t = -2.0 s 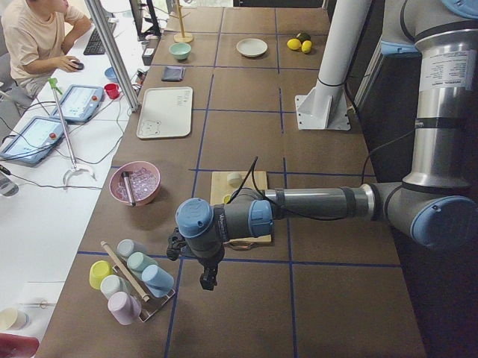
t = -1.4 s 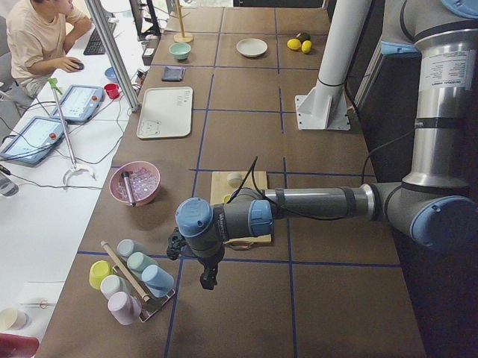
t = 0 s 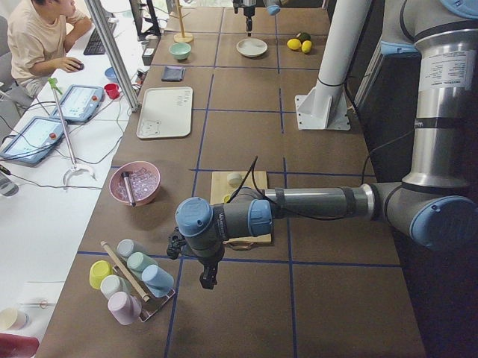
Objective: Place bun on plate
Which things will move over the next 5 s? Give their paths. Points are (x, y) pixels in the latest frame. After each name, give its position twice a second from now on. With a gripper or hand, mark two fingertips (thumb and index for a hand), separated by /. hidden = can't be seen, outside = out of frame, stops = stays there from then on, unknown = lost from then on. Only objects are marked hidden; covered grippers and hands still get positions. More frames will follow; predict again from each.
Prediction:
round cream plate: (252, 48) (252, 48) (247, 55) (240, 66) (233, 77) (232, 95) (234, 110) stops
left gripper: (208, 289)/(205, 283) (208, 288)/(205, 283) (208, 288)/(205, 283) (208, 288)/(205, 283) (208, 289)/(205, 283) (209, 289)/(205, 284) (209, 289)/(205, 284) (208, 288)/(205, 283) (202, 283)/(199, 277) (196, 277)/(193, 271) (202, 254)/(200, 248)
right gripper: (249, 36)/(249, 33) (251, 40)/(251, 38) (247, 48)/(247, 46) (241, 59)/(241, 57) (235, 69)/(235, 67) (234, 85)/(234, 83) (234, 95)/(234, 92) (226, 87)/(226, 83) (222, 54)/(223, 50) (219, 20)/(219, 17) outside

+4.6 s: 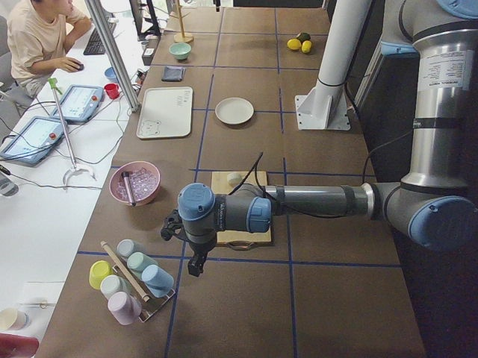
small white bun: (235, 179) (235, 179) (235, 179) (235, 179) (235, 179) (233, 171) (230, 155) (228, 139) (235, 118) (239, 111) (240, 113)
left gripper: (195, 276)/(192, 270) (204, 247)/(202, 240) (213, 218)/(212, 211) (222, 194)/(222, 186) (232, 189)/(233, 180) (236, 178)/(236, 169) (233, 161)/(233, 153) (230, 145)/(230, 137) (236, 121)/(236, 115) (239, 114)/(239, 108) (234, 125)/(234, 119)

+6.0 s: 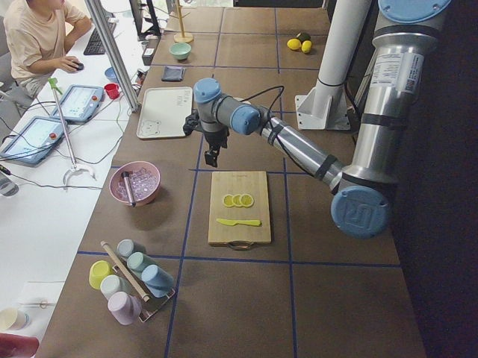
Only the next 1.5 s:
left gripper: (212, 166)/(209, 162) (214, 208)/(211, 203) (216, 249)/(213, 244) (217, 271)/(214, 266)
hand on the left: (75, 60)/(81, 63) (83, 48)/(88, 51) (90, 37)/(96, 39) (93, 31)/(100, 32)

